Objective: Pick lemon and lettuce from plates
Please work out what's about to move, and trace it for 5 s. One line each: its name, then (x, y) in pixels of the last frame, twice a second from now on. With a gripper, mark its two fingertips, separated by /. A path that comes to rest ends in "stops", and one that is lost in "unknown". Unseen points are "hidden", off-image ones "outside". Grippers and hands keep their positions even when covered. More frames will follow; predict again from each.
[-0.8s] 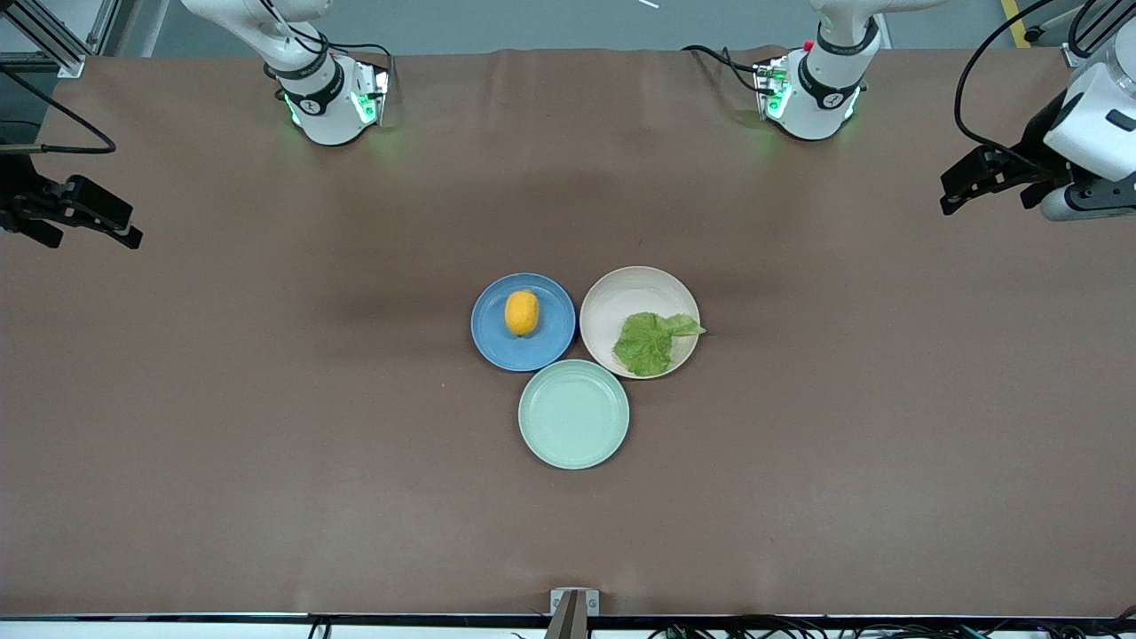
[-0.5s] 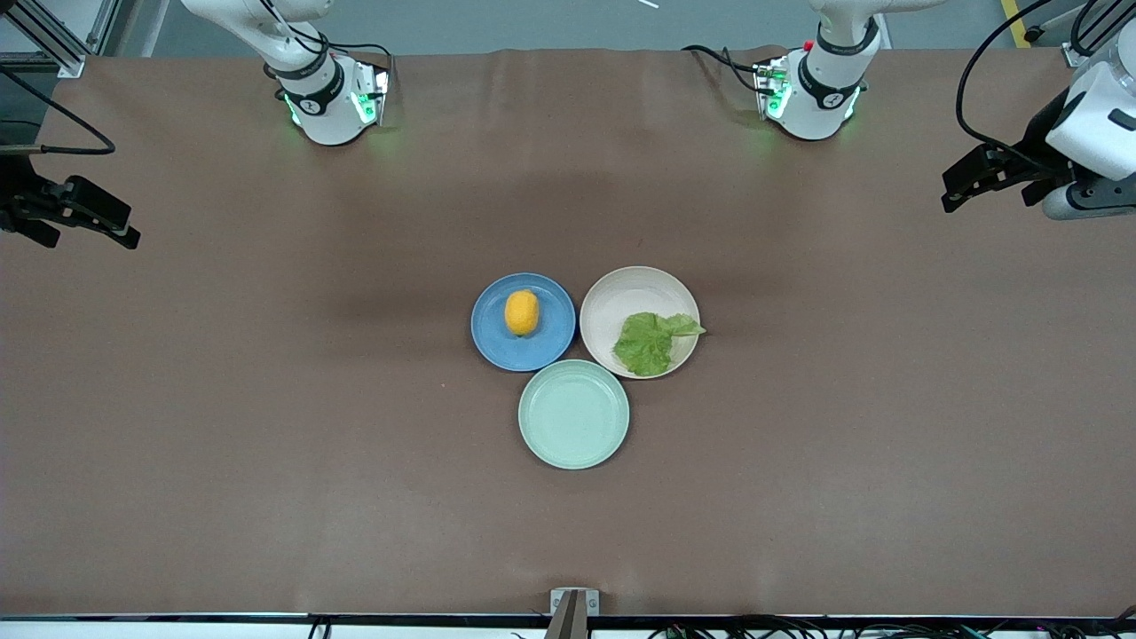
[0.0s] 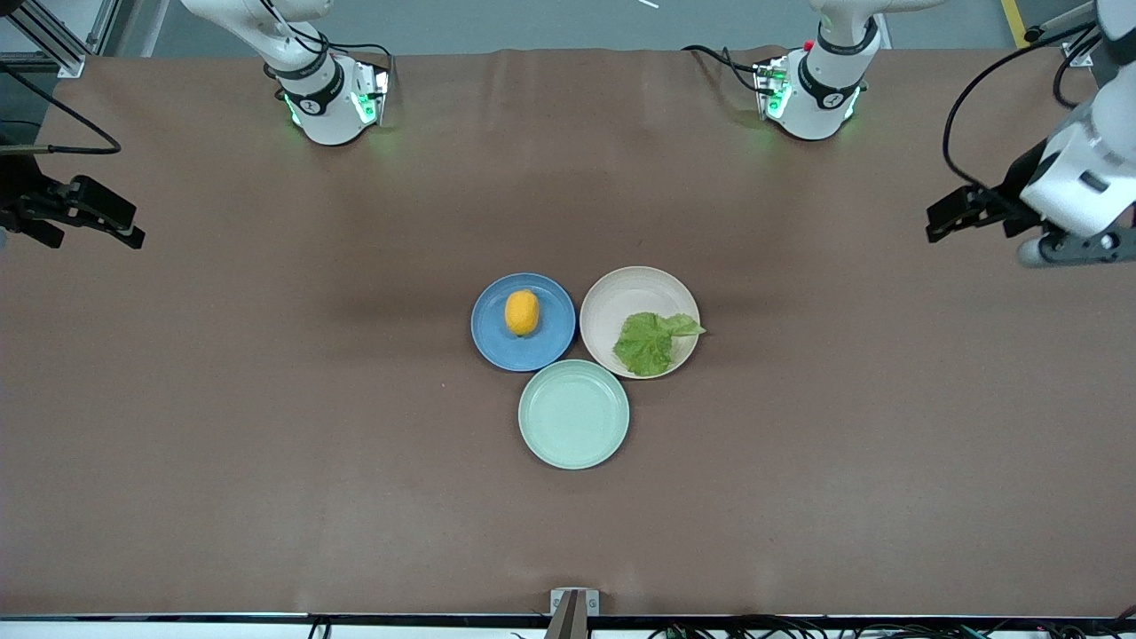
yellow lemon: (522, 312) (522, 312) (522, 312) (522, 312) (522, 312) (522, 312) (522, 312) (504, 308) (342, 299) (271, 326) (264, 334)
green lettuce leaf: (651, 343) (651, 343) (651, 343) (651, 343) (651, 343) (672, 350) (721, 368) (817, 379) stops
robot's left gripper: (931, 237)/(1001, 232) (803, 301)/(861, 288) (688, 333)/(731, 305) (650, 352)/(677, 318) (652, 352)/(672, 324) (659, 343)/(663, 338) (707, 365)/(709, 361) (827, 378)/(830, 374) (821, 369)/(823, 366) (825, 382)/(843, 358) (852, 403)/(891, 371)
robot's right gripper: (64, 241)/(139, 242) (207, 266)/(279, 258) (381, 270)/(444, 257) (494, 301)/(545, 292) (499, 320)/(545, 314) (497, 310)/(542, 305) (506, 309)/(534, 306) (492, 300)/(523, 298) (318, 287)/(353, 285) (256, 317)/(287, 317) (250, 325)/(279, 326)

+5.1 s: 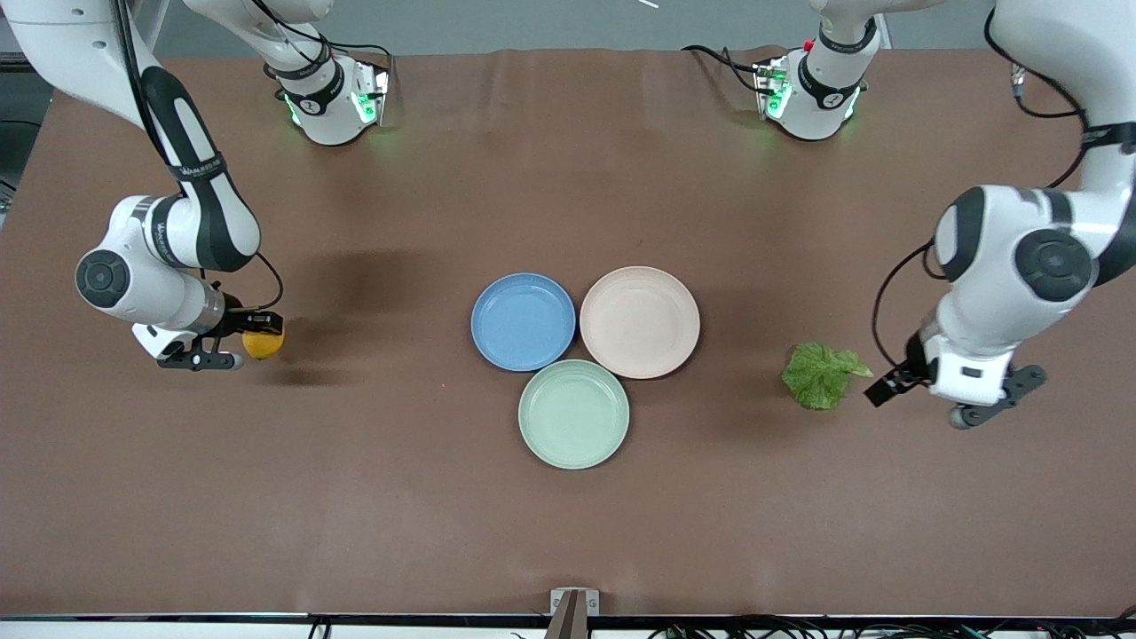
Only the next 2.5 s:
robot's left gripper: (875, 401)/(919, 372) (962, 361)/(1026, 340) (987, 294)/(1061, 277) (972, 219)/(1048, 209) (933, 205)/(1004, 198) (940, 217)/(1010, 210)
robot's right gripper: (247, 329)/(276, 330) (250, 334)/(278, 334) (207, 326)/(256, 327) (134, 276)/(194, 276) (106, 248)/(173, 244) (102, 239)/(172, 234)

